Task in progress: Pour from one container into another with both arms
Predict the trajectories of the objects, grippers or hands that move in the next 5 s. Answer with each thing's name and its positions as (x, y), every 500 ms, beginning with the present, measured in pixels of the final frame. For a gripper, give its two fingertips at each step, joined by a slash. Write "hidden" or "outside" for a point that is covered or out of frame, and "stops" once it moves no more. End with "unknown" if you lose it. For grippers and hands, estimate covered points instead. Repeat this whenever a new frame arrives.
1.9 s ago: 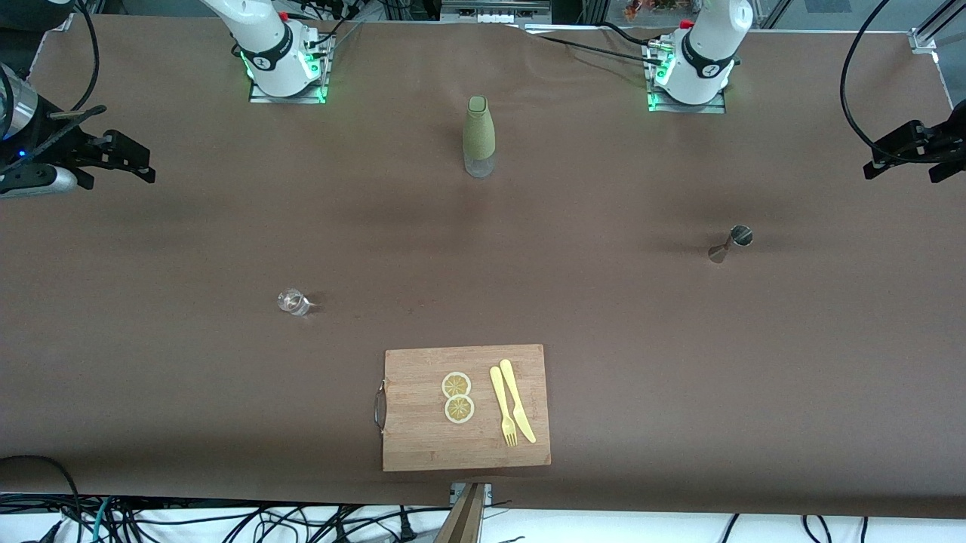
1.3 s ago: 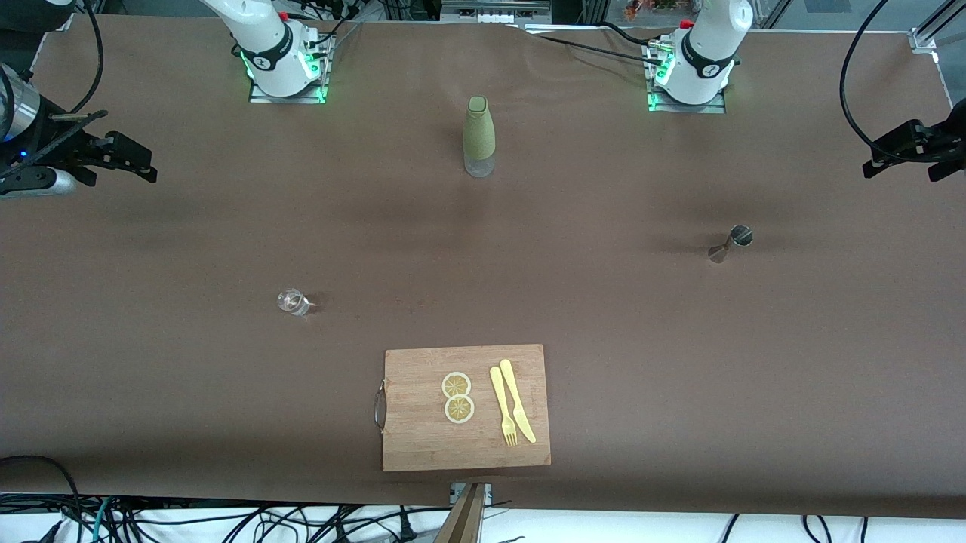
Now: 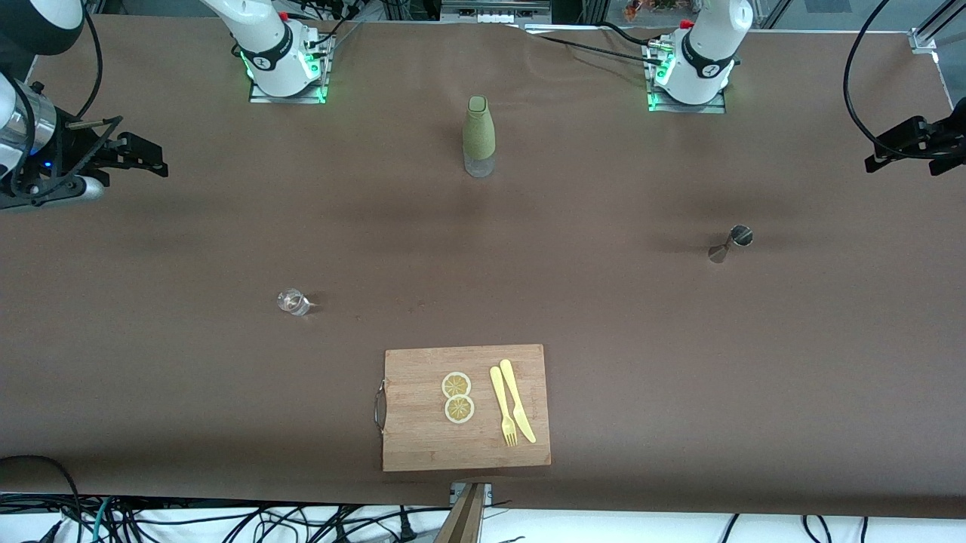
robot's left gripper: (868, 167)/(928, 169) (896, 189)/(955, 190) (899, 218)/(951, 231) (875, 227)/(911, 253) (856, 227)/(884, 261) (831, 225)/(851, 262) (781, 225)/(794, 261) (757, 221)/(768, 256) (737, 230)/(747, 265) (727, 234)/(737, 268) (717, 236)/(725, 268)
robot's right gripper: (108, 181)/(162, 173) (113, 199)/(158, 174) (139, 226)/(161, 187) (188, 249)/(188, 206) (223, 287)/(224, 245) (261, 314)/(261, 274) (290, 314)/(288, 275) (300, 314)/(298, 275) (308, 309)/(306, 281) (310, 302)/(309, 291) (313, 304)/(312, 297)

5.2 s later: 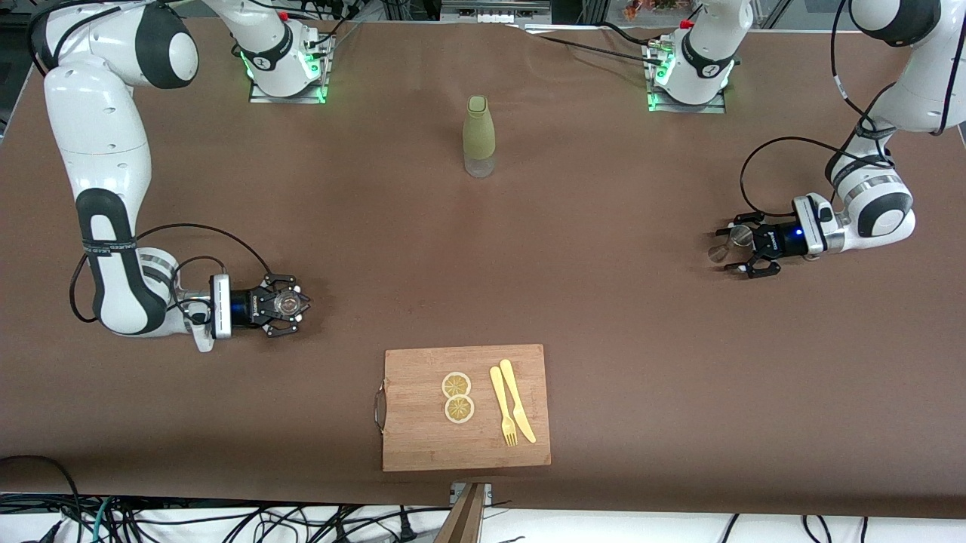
small clear glass: (288, 305) (280, 327) (286, 343) (320, 343) (334, 340) (342, 337) (349, 334) (352, 328) (357, 317) (370, 305) (388, 292)
metal jigger: (730, 244) (730, 244) (730, 244) (730, 244) (730, 244) (730, 244) (728, 244) (719, 247) (696, 259) (653, 269) (600, 278)
robot's left gripper: (717, 236)/(725, 267) (716, 240)/(723, 264) (718, 241)/(724, 262) (721, 241)/(727, 261) (721, 244)/(726, 259) (721, 246)/(724, 256) (720, 246)/(723, 254) (720, 243)/(722, 251) (701, 254)/(703, 262) (642, 280)/(645, 289) (573, 293)/(577, 302)
robot's right gripper: (315, 305)/(315, 299) (309, 333)/(310, 325) (314, 348)/(316, 340) (353, 350)/(354, 342) (369, 343)/(370, 335) (369, 343)/(370, 335) (379, 338)/(380, 331) (382, 333)/(382, 325) (388, 320)/(387, 312) (391, 306)/(391, 298) (395, 285)/(394, 278)

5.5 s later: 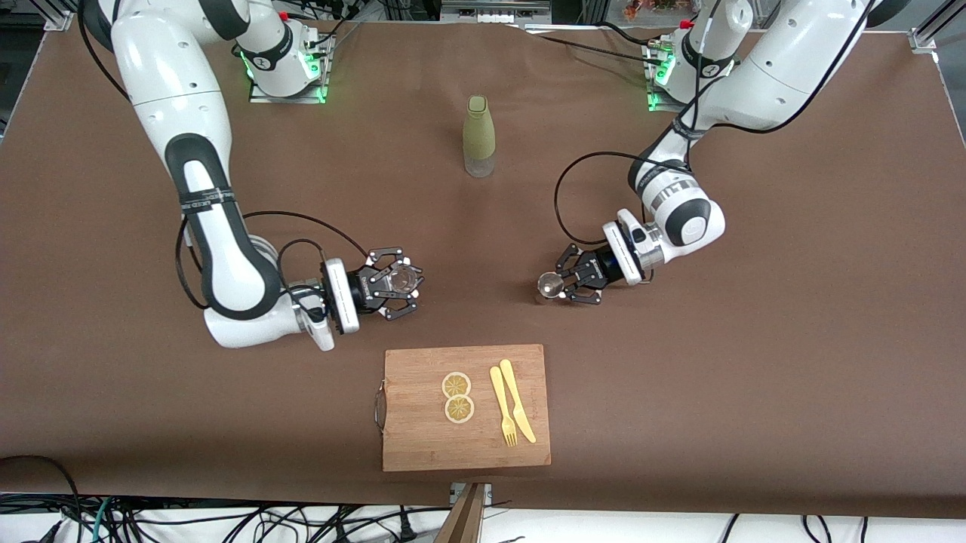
small clear glass: (405, 281) (444, 277) (458, 279) (463, 287) (472, 287) (471, 287) (475, 283) (479, 279) (481, 275) (481, 271) (447, 270)
metal jigger: (548, 287) (517, 284) (503, 284) (493, 280) (489, 276) (489, 278) (490, 280) (490, 281) (494, 285) (501, 292) (527, 298)
robot's left gripper: (541, 289)/(545, 298) (508, 283)/(513, 291) (499, 288)/(504, 296) (484, 281)/(490, 288) (483, 279)/(488, 287) (484, 280)/(490, 288) (485, 283)/(491, 290) (485, 284)/(491, 291) (485, 284)/(491, 292) (487, 287)/(492, 294) (513, 307)/(520, 314)
robot's right gripper: (430, 276)/(428, 269) (466, 278)/(464, 270) (476, 277)/(475, 270) (484, 289)/(483, 281) (488, 295)/(488, 287) (478, 295)/(478, 288) (478, 285)/(478, 277) (479, 287)/(479, 280) (479, 287)/(479, 279) (490, 282)/(490, 274) (477, 275)/(478, 267)

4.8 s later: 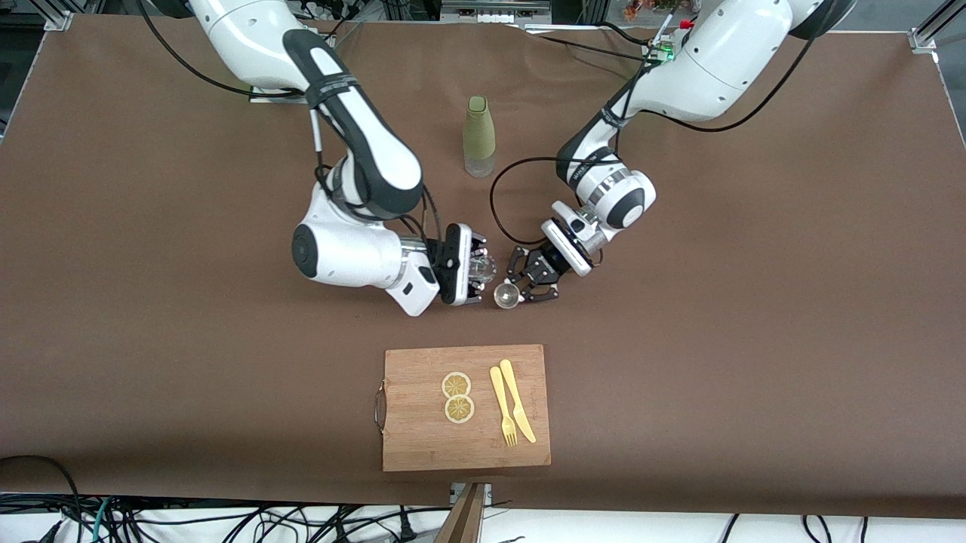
small clear glass: (481, 268) (396, 273) (313, 279) (263, 288) (263, 291) (268, 291) stops
metal jigger: (506, 296) (559, 302) (616, 304) (679, 260) (707, 248) (723, 243) stops
robot's left gripper: (498, 296)/(504, 304) (540, 313)/(546, 320) (609, 307)/(614, 316) (671, 263)/(673, 272) (710, 236)/(710, 244) (715, 244)/(715, 252) (720, 242)/(720, 253) (735, 231)/(736, 266) (774, 225)/(776, 263) (837, 203)/(845, 247) (840, 179)/(873, 216)
robot's right gripper: (493, 275)/(494, 268) (423, 280)/(423, 272) (337, 275)/(335, 267) (291, 286)/(290, 279) (283, 298)/(283, 291) (292, 298)/(293, 291) (296, 303)/(298, 282) (264, 310)/(270, 272) (212, 304)/(218, 264) (174, 304)/(182, 259) (128, 273)/(149, 229)

